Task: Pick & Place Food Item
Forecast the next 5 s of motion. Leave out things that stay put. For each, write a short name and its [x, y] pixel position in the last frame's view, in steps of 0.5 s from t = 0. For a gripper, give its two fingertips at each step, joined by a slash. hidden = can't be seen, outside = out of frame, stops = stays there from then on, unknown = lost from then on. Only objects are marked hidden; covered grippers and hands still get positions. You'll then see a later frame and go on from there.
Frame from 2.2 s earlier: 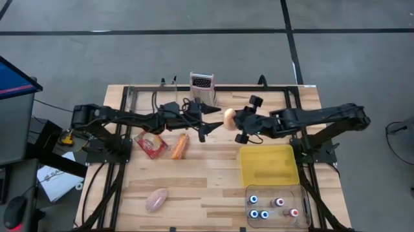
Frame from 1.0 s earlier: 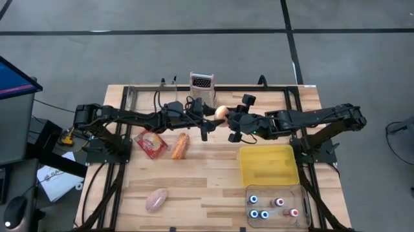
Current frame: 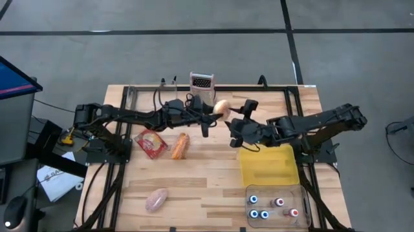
orange ring donut: [222, 110] [205, 104] [171, 93] [154, 90] hidden hidden hidden [166, 99] [167, 99] [168, 100] [169, 102]
robot's left gripper: [222, 110]/[223, 115] [210, 104]/[213, 108] [168, 94]/[173, 97] [153, 90]/[157, 90] [146, 95]/[150, 96] [145, 101]/[149, 101] [160, 96]/[163, 96] [168, 99]/[172, 99] [162, 95]/[169, 97] [163, 95]/[168, 96] [170, 106]/[174, 108]
robot's right gripper: [225, 120]/[229, 108] [235, 124]/[241, 112] [247, 134]/[253, 122] [251, 134]/[257, 123] stops

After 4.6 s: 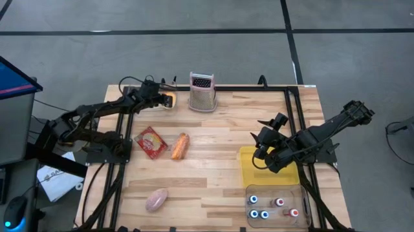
wrapped orange bread roll: [180, 146] [180, 146] [180, 146] [180, 146] [180, 146] [180, 146] [180, 146] [180, 146] [180, 147] [181, 142] [182, 128]
robot's left gripper: [163, 96]/[167, 97] [171, 104]/[174, 107] [171, 115]/[172, 122] [179, 141]/[180, 152] [172, 135]/[179, 146] [175, 138]/[183, 147] [172, 138]/[182, 149] [173, 140]/[184, 150] [171, 145]/[183, 154] [176, 144]/[184, 150] [183, 132]/[189, 137]
robot's right gripper: [251, 132]/[258, 121] [251, 132]/[258, 121] [251, 131]/[258, 120] [251, 131]/[258, 120] [251, 135]/[257, 124] [252, 142]/[257, 131] [253, 147]/[257, 135] [254, 151]/[258, 139] stops

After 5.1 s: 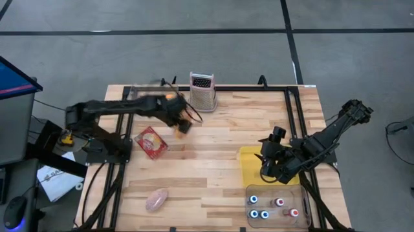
wrapped orange bread roll: [182, 125] [159, 97] [157, 97] [156, 98] [156, 101] [155, 105] stops
robot's left gripper: [179, 123]/[186, 128] [154, 97]/[162, 99] [151, 96]/[159, 99] [150, 97]/[159, 101] [150, 96]/[161, 100] [152, 94]/[163, 99] [163, 126]/[168, 133] [171, 156]/[177, 167] [149, 178]/[161, 191] [148, 189]/[161, 201] [148, 195]/[161, 207]

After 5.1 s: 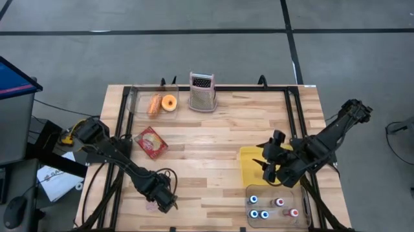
pink oval pastry: [157, 200] [155, 199] hidden hidden [153, 88] [144, 92] [144, 97] stops
robot's left gripper: [149, 195]/[161, 207] [148, 195]/[160, 206] [156, 193]/[164, 201] [183, 147]/[190, 153] [164, 92]/[173, 95] [141, 93]/[151, 96] [137, 94]/[147, 97] [139, 95]/[150, 99] [137, 91]/[149, 96] [156, 100]/[165, 105] [164, 142]/[171, 150]

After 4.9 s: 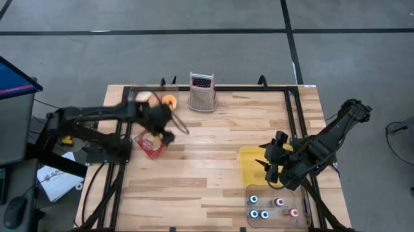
red snack packet: [151, 142] [151, 143] [151, 143] [152, 144] [156, 143] [161, 143] [194, 144] [228, 147] [242, 158] [247, 160] [250, 159]
robot's left gripper: [166, 133]/[173, 140] [157, 156]/[165, 165] [151, 149]/[160, 158] [154, 148]/[159, 153] [160, 148]/[161, 149] [164, 150]/[164, 150] [203, 156]/[203, 156] [225, 156]/[225, 156] [238, 169]/[238, 169] [242, 170]/[242, 170] [249, 168]/[249, 168]
robot's right gripper: [255, 159]/[259, 147] [253, 158]/[257, 146] [252, 159]/[255, 146] [254, 164]/[257, 151] [256, 165]/[259, 152] [256, 164]/[259, 152] [256, 165]/[259, 153] [259, 158]/[263, 146] [266, 152]/[271, 141] stops

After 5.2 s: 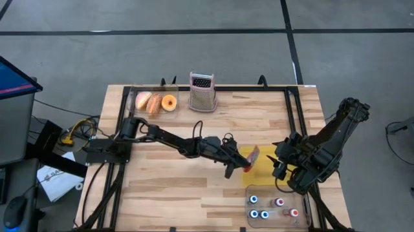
red snack packet: [251, 159] [252, 157] [263, 164] stops
robot's left gripper: [250, 163]/[250, 164] [251, 154]/[251, 165] [244, 155]/[242, 169] [196, 138]/[194, 150] [168, 139]/[167, 143] [165, 145]/[164, 146] [165, 145]/[165, 145] stops
robot's right gripper: [267, 155]/[272, 144] [267, 155]/[273, 144] [268, 156]/[273, 144] [268, 159]/[274, 148] [265, 162]/[270, 150] [263, 168]/[267, 156] [264, 169]/[268, 156] [257, 165]/[262, 154] [233, 174]/[233, 161] [234, 175]/[229, 163] [250, 158]/[246, 146]

